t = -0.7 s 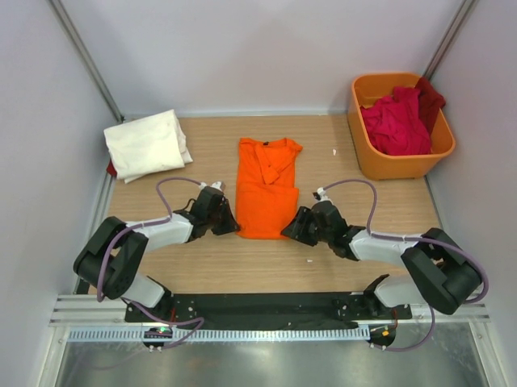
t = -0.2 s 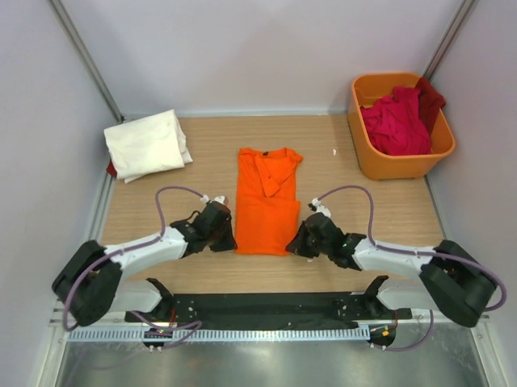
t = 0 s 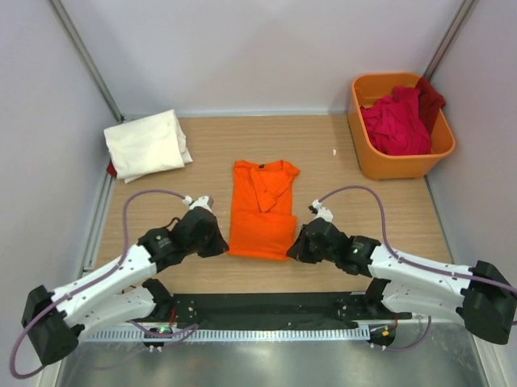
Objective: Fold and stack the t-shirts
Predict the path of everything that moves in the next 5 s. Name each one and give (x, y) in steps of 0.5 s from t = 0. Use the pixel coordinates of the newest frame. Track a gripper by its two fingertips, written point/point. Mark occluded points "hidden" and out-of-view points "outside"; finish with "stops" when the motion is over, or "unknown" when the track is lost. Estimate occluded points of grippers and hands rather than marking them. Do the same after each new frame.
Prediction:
orange t-shirt: (263, 210) (261, 202) (263, 196) (266, 193) (266, 193) (269, 193) (254, 183) (204, 154) (162, 143) (153, 151) (153, 151)
robot's left gripper: (227, 246)/(227, 246) (220, 220)/(220, 220) (228, 172)/(229, 172) (212, 178)/(233, 172) (225, 187)/(244, 181) (248, 183)/(255, 180) (247, 175)/(247, 175) (194, 122)/(194, 121) (143, 114)/(143, 114) (112, 150)/(130, 131) (119, 164)/(140, 146)
robot's right gripper: (289, 252)/(290, 252) (287, 208)/(288, 208) (291, 176)/(293, 176) (296, 168)/(321, 174) (301, 184)/(327, 189) (316, 193)/(342, 198) (322, 208)/(347, 212) (326, 214)/(351, 218) (321, 218)/(345, 222) (321, 219)/(345, 223) (325, 216)/(350, 219)

